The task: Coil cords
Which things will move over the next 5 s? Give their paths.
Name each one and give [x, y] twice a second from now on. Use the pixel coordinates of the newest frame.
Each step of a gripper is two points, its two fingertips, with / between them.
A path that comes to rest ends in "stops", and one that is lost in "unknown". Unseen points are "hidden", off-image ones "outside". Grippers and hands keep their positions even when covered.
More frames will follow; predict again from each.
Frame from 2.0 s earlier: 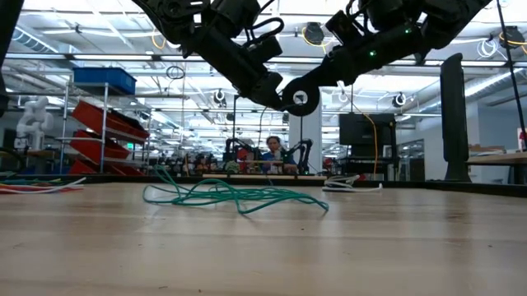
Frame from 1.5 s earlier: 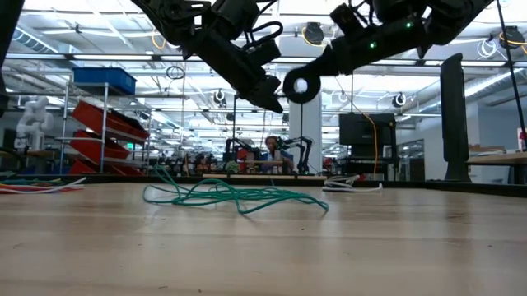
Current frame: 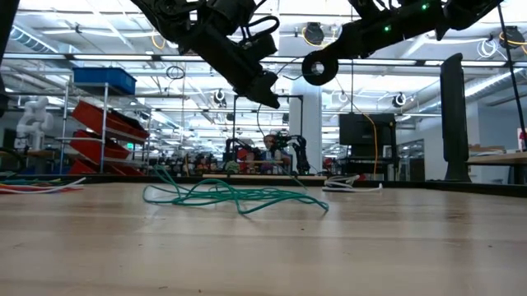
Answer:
black ring-shaped spool: [319, 68] [320, 69] [320, 70] [320, 70] [320, 69] [319, 67] [319, 67] [317, 67] [311, 67] [304, 66] [294, 75]
robot's left gripper: [278, 105]/[279, 106] [272, 104]/[273, 105] [271, 109]/[272, 109] [268, 110]/[272, 113] [271, 113]/[276, 113] [276, 116]/[282, 115] [274, 114]/[281, 114] [277, 115]/[279, 115] [281, 115]/[281, 115] [269, 126]/[269, 126] [289, 143]/[289, 143]
robot's right gripper: [318, 56]/[318, 56] [319, 58]/[319, 58] [319, 58]/[319, 58] [319, 59]/[319, 59] [319, 58]/[319, 58] [318, 56]/[318, 56] [318, 56]/[318, 56] [317, 55]/[317, 55] [304, 59]/[304, 59] [301, 57]/[301, 57] [296, 62]/[296, 62]

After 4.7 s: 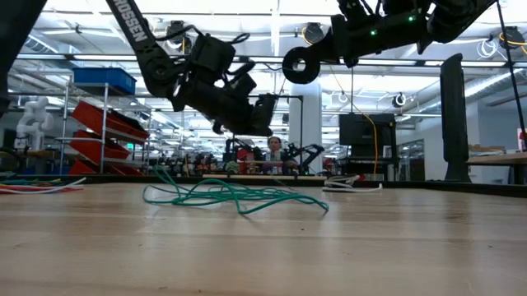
black ring-shaped spool: [301, 66] [290, 81] [282, 97] [285, 113] [284, 121] [284, 123] [285, 125] [289, 138] [292, 145] [294, 143] [295, 131]
robot's left gripper: [271, 133]/[271, 133] [297, 140]/[297, 140] [302, 137]/[302, 137] [305, 137]/[305, 137] [299, 143]/[299, 143] [303, 144]/[303, 144] [302, 145]/[302, 145] [303, 133]/[303, 133] [293, 127]/[293, 127] [277, 139]/[278, 139] [275, 140]/[278, 141]
robot's right gripper: [301, 56]/[301, 56] [291, 74]/[291, 74] [284, 83]/[284, 83] [282, 102]/[282, 102] [285, 109]/[285, 109] [285, 113]/[285, 113] [284, 116]/[284, 116] [288, 126]/[288, 126] [290, 132]/[290, 132] [289, 131]/[289, 131] [289, 117]/[289, 117]

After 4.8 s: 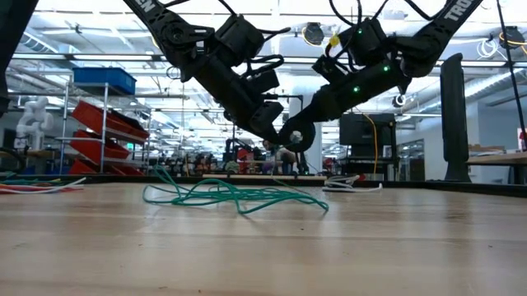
black ring-shaped spool: [297, 135] [291, 125] [286, 113] [281, 94] [274, 71] [272, 67] [272, 67] [272, 64] stops
robot's left gripper: [275, 140]/[278, 141] [276, 140]/[278, 141] [271, 146]/[273, 148] [264, 114]/[266, 115] [246, 119]/[248, 119] [239, 121]/[240, 120] [236, 129]/[238, 129] [232, 137]/[234, 137] [232, 137]/[234, 136] [232, 139]/[232, 139] [265, 130]/[265, 130]
robot's right gripper: [292, 121]/[292, 121] [287, 113]/[287, 113] [285, 103]/[285, 103] [282, 87]/[282, 87] [275, 61]/[275, 61] [274, 55]/[274, 55] [274, 59]/[274, 59] [274, 54]/[274, 54] [273, 49]/[273, 49] stops

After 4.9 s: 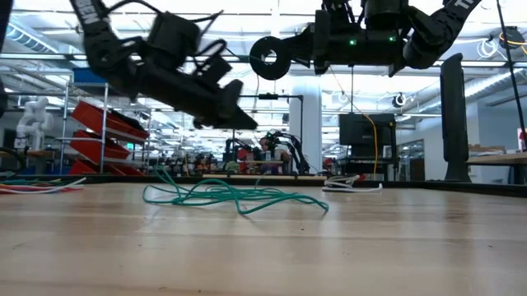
black ring-shaped spool: [270, 58] [275, 72] [276, 86] [275, 101] [274, 103] [271, 84] [271, 67] [273, 65] [274, 70] stops
green cord: [236, 183] [240, 183] [243, 183] [238, 184] [234, 184] [231, 183] [229, 183] stops
robot's left gripper: [255, 126]/[255, 126] [293, 126]/[293, 126] [303, 105]/[303, 105] [282, 86]/[282, 86] [253, 110]/[253, 110] [261, 106]/[262, 106] [257, 112]/[261, 114] [249, 128]/[253, 129] [238, 109]/[242, 112] [226, 115]/[229, 118] [217, 106]/[220, 110]
robot's right gripper: [273, 48]/[273, 48] [277, 60]/[277, 60] [276, 77]/[276, 77] [274, 96]/[274, 96] [272, 93]/[272, 93] [268, 71]/[268, 71] [270, 58]/[270, 58] [274, 52]/[274, 52] [275, 60]/[275, 60] stops

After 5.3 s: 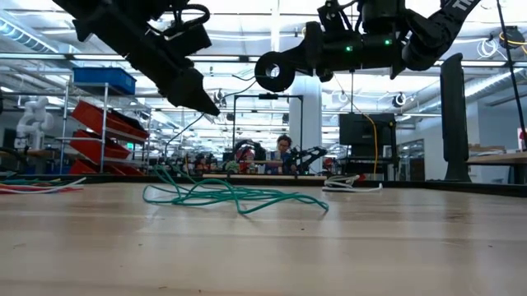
black ring-shaped spool: [275, 72] [275, 72] [275, 72] [275, 70] [276, 70] [279, 77] [280, 86] [277, 110] [278, 125] [276, 123] [279, 107]
robot's left gripper: [217, 110]/[220, 113] [207, 120]/[210, 123] [207, 120]/[209, 123] [226, 126]/[226, 126] [263, 140]/[263, 140] [289, 125]/[289, 125] [298, 113]/[298, 113] [294, 125]/[294, 125] [285, 115]/[285, 115] [260, 129]/[260, 129] [262, 121]/[262, 122]
robot's right gripper: [275, 61]/[275, 61] [275, 60]/[275, 60] [275, 60]/[275, 60] [275, 57]/[275, 57] [276, 58]/[276, 58] [280, 65]/[280, 65] [275, 77]/[275, 77] [274, 96]/[274, 96] [277, 115]/[277, 115] [272, 111]/[272, 111] [275, 92]/[275, 92]

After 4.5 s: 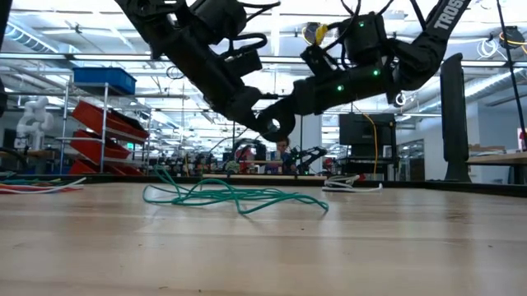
black ring-shaped spool: [276, 123] [279, 106] [280, 94] [283, 87] [285, 80] [286, 78] [286, 78] [286, 77] [285, 73] [282, 65] [280, 74]
robot's left gripper: [259, 129]/[259, 129] [262, 121]/[263, 122] [259, 127]/[261, 130] [246, 111]/[249, 116] [226, 116]/[229, 120] [220, 131]/[224, 132] [221, 140]/[225, 141] [220, 139]/[224, 140] [226, 134]/[226, 135] [259, 154]/[259, 154] [294, 130]/[294, 130]
robot's right gripper: [272, 109]/[272, 109] [275, 91]/[275, 91] [275, 82]/[275, 82] [281, 81]/[281, 81] [283, 66]/[283, 66] [283, 66]/[283, 66] [283, 64]/[283, 64] [283, 65]/[283, 65] [283, 64]/[283, 64] [283, 54]/[283, 54] [283, 67]/[283, 67]

